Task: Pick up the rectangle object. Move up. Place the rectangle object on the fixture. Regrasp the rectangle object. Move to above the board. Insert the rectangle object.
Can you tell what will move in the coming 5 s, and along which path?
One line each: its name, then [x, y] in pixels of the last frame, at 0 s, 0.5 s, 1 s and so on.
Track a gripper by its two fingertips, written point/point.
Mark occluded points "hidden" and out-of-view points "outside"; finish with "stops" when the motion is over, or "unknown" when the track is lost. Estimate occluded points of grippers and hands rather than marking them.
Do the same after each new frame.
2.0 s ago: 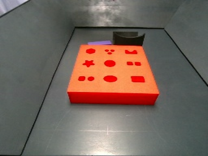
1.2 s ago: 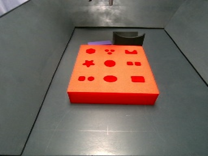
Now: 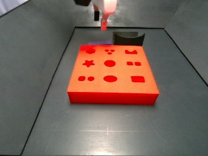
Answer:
purple rectangular block: [100, 44] [100, 44] [100, 44] [100, 44] [100, 44] [100, 44] [101, 43] [101, 33] [101, 24] [101, 10] [102, 0]
gripper: [104, 30]/[98, 22] [102, 39]/[100, 31] [102, 47]/[100, 39] [102, 49]/[100, 41] [101, 48]/[100, 44] [102, 47]/[101, 44] [103, 47]/[102, 44] [103, 38]/[102, 34] [103, 29]/[102, 25] [103, 14]/[102, 11] [107, 2]/outside

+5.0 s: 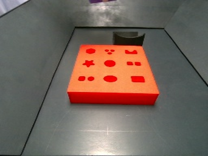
purple rectangular block: [102, 0] [107, 0] [112, 0] [117, 0] [127, 1] [132, 5] [131, 14] [130, 27] [129, 35] stops
gripper: [107, 2]/outside outside outside outside/[116, 0] [136, 3]/[126, 5] [138, 4]/[128, 5] [136, 14]/[126, 14] [134, 32]/[126, 32] [139, 39]/[120, 38] [143, 25]/[122, 25] [146, 13]/[124, 11]

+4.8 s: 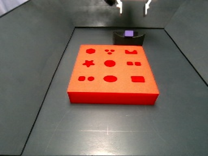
gripper: [145, 16]/[123, 15] [149, 4]/[125, 2] [149, 2]/outside [148, 2]/outside outside outside outside [142, 6]/[120, 4] [138, 22]/[118, 22] [137, 33]/[118, 33] [137, 35]/[119, 35]

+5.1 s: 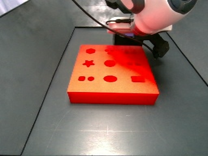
purple rectangular block: [128, 36] [126, 33] [123, 18] [121, 1] hidden hidden hidden hidden hidden hidden [141, 33]
gripper: [137, 35]/[119, 35] [130, 32]/[122, 33] [129, 17]/[119, 18] [127, 0]/[116, 1] outside outside outside outside outside outside [149, 32]/[132, 32]

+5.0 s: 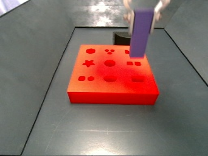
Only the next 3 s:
purple rectangular block: [141, 33] [146, 52] [145, 61] [144, 62] [143, 64] [138, 70] [136, 77]
gripper: [149, 32]/[132, 32] [153, 54]/[137, 54] [152, 61]/[137, 61] [152, 63]/[137, 63] [151, 63]/[137, 63] [145, 69]/[131, 69] [142, 78]/[129, 78]

